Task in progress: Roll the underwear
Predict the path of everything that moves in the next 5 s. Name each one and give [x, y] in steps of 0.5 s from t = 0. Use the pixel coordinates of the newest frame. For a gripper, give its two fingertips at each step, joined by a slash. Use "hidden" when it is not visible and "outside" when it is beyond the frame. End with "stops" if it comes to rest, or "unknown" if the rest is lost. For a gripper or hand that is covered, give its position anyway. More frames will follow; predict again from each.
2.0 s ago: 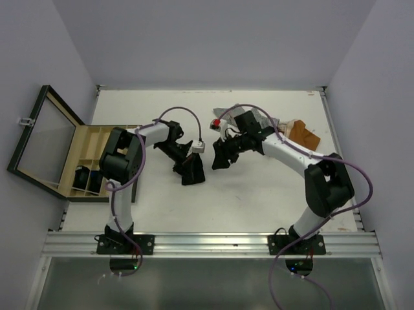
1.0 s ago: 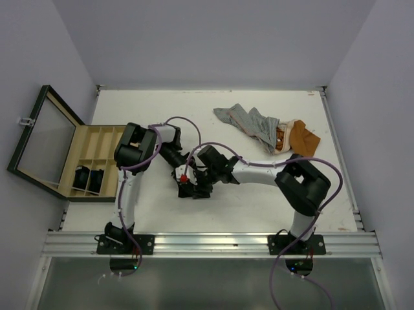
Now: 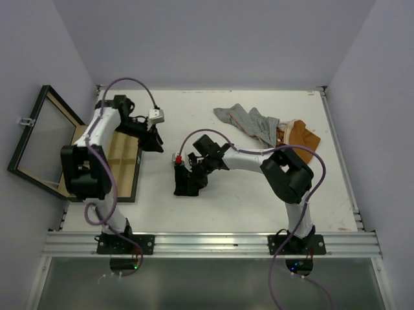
black underwear: [186, 181] [189, 175] [189, 175] [190, 176] [193, 177] [198, 176] [198, 176] [196, 183] [193, 189] [191, 191] [189, 189]
robot's left gripper: [164, 144]/[165, 151] [170, 176]/[169, 189] [187, 185]/[185, 198] [189, 189]/[188, 191] [194, 186]/[194, 187] [196, 185]/[196, 185] [196, 189]/[196, 189] [191, 198]/[191, 198] [189, 200]/[189, 200] [187, 200]/[189, 200] [164, 140]/[168, 148]
robot's right gripper: [189, 192]/[189, 192] [193, 189]/[193, 189] [193, 189]/[193, 190] [193, 189]/[194, 189] [200, 182]/[207, 181] [217, 168]/[224, 157] [206, 191]/[204, 174] [202, 198]/[200, 184] [197, 208]/[194, 195] [195, 201]/[194, 198] [193, 200]/[192, 197]

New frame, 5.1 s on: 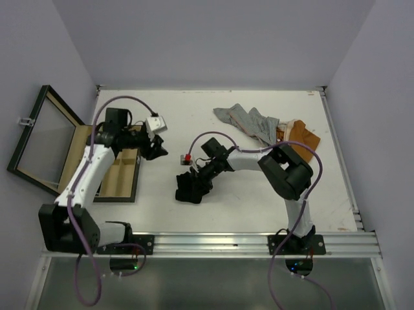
black underwear: [189, 189] [189, 189] [189, 189] [194, 185] [199, 180] [199, 182] [197, 184] [193, 185] [190, 187] stops
robot's left gripper: [164, 143]/[168, 153] [184, 188]/[181, 202] [189, 192]/[187, 200] [192, 192]/[191, 194] [197, 189]/[197, 191] [199, 191]/[199, 192] [197, 193]/[198, 194] [192, 192]/[193, 194] [168, 144]/[170, 151] [176, 174]/[177, 189] [188, 189]/[186, 200]
robot's right gripper: [192, 199]/[192, 197] [192, 197]/[192, 196] [193, 198]/[193, 196] [197, 187]/[199, 184] [218, 161]/[221, 155] [207, 188]/[207, 176] [204, 196]/[202, 184] [197, 192]/[197, 191] stops

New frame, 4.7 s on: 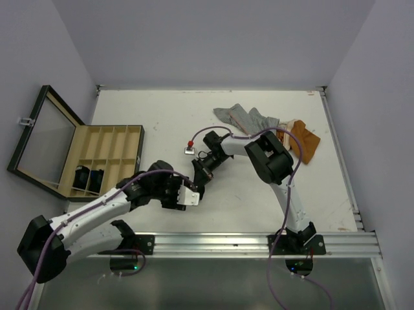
black underwear: [191, 190] [191, 190] [197, 187] [204, 184] [205, 185] [203, 187] [196, 190] [188, 190] stops
robot's left gripper: [183, 185]/[181, 201] [189, 192]/[188, 196] [199, 189]/[198, 192] [202, 185]/[202, 188] [203, 185]/[203, 187] [201, 188]/[201, 189] [190, 185]/[191, 191] [168, 155]/[173, 170] [182, 186]/[181, 203] [184, 183]/[184, 199] [186, 185]/[186, 195]
robot's right gripper: [194, 192]/[194, 192] [195, 192]/[196, 192] [208, 172]/[212, 168] [226, 176]/[228, 168] [210, 188]/[210, 174] [209, 190]/[209, 181] [199, 189]/[199, 188] [193, 190]/[193, 188] stops

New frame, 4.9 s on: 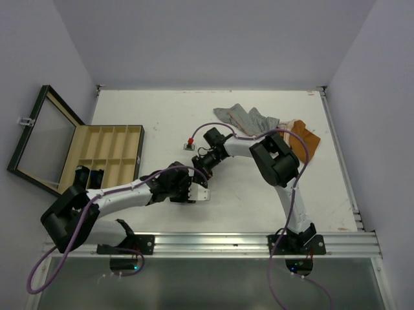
black underwear: [185, 191] [191, 189] [181, 184] [146, 118] [97, 118] [93, 129] [93, 133] [93, 137] [94, 138] [90, 138] [89, 138]
robot's left gripper: [186, 185]/[185, 195] [193, 185]/[192, 194] [180, 178]/[183, 186] [143, 109]/[150, 114] [85, 113]/[94, 116] [78, 127]/[86, 130] [78, 134]/[87, 137] [83, 137]/[92, 140] stops
robot's right gripper: [192, 189]/[192, 189] [200, 184]/[202, 181] [240, 136]/[250, 129] [243, 143]/[254, 135] [243, 143]/[256, 134] [243, 145]/[257, 137] [243, 145]/[257, 137] stops

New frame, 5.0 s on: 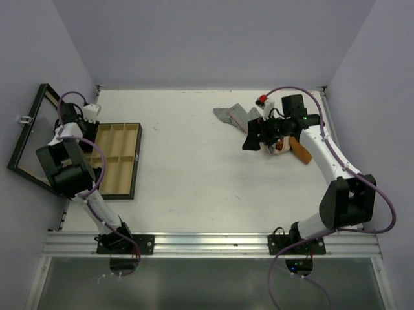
black underwear: [89, 138] [92, 140] stops
robot's left gripper: [85, 139]/[93, 141] [88, 140]/[96, 142] [91, 141]/[99, 144] [93, 142]/[101, 145] [94, 144]/[101, 146] [92, 144]/[103, 146] [91, 144]/[103, 147] [89, 142]/[102, 145] [80, 125]/[95, 130] [137, 115]/[142, 118] [162, 123]/[162, 123]
robot's right gripper: [243, 148]/[257, 141] [243, 148]/[256, 141] [242, 148]/[255, 142] [242, 148]/[255, 142] [242, 148]/[255, 142] [242, 148]/[255, 142] [242, 148]/[255, 142] [242, 148]/[255, 142] [242, 148]/[255, 142] [246, 146]/[260, 140] [253, 137]/[265, 131]

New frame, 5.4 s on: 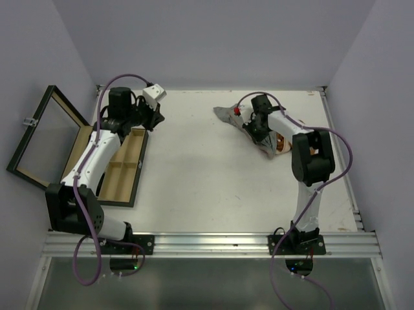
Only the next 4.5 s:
grey striped underwear: [250, 127] [246, 155] [242, 177] stops
robot's left gripper: [164, 118]/[164, 118] [162, 126]/[163, 127] [190, 175]/[189, 179] [212, 173]/[210, 177] [214, 170]/[210, 173] [209, 175]/[204, 178] [211, 170]/[206, 174] [215, 172]/[210, 175] [215, 172]/[211, 174] [212, 178]/[211, 179]
robot's right gripper: [256, 142]/[257, 141] [247, 157]/[247, 156] [266, 185]/[269, 178] [280, 203]/[282, 195] [287, 204]/[291, 195] [287, 207]/[292, 197] [286, 205]/[290, 195] stops

